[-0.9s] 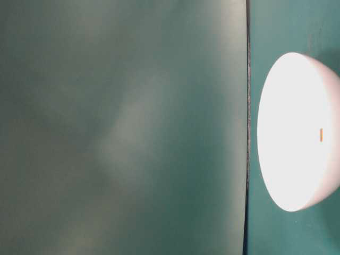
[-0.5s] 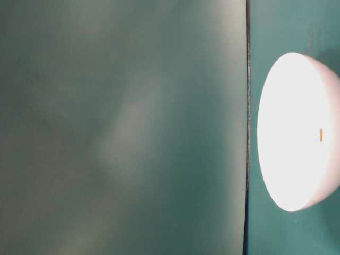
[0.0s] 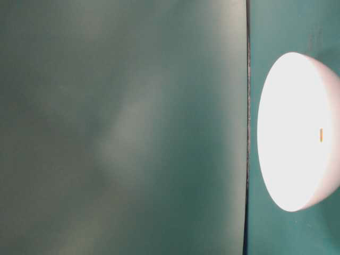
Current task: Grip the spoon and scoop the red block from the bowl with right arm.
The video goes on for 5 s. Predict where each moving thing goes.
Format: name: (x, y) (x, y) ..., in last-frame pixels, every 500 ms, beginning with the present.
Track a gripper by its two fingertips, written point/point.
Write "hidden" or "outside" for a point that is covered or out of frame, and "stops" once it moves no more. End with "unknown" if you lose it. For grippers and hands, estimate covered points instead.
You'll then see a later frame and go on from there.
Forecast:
pink plastic spoon: hidden hidden hidden hidden hidden (261, 70) (284, 88) (295, 107) (296, 96) (290, 95) (292, 93)
small red block: (326, 135) (326, 135) (326, 135) (326, 135) (326, 135) (326, 135) (324, 140) (316, 152) (315, 146) (322, 149) (326, 153)
robot's right gripper: outside outside outside outside outside (199, 22)/(207, 30) (251, 74)/(245, 77) (266, 85)/(257, 85) (265, 74)/(258, 71) (257, 77)/(250, 74) (267, 76)/(259, 74)

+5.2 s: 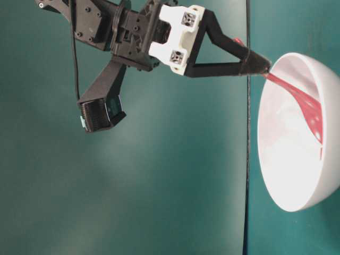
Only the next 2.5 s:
pink plastic spoon: (293, 92) (293, 108) (278, 131) (235, 136) (168, 108) (115, 87)
small red block: (328, 154) (324, 172) (307, 183) (250, 189) (176, 152) (117, 123)
robot's right gripper: (267, 76)/(260, 74) (271, 93)/(263, 90) (254, 114)/(248, 109) (206, 115)/(209, 108) (107, 68)/(126, 67) (83, 45)/(106, 47)

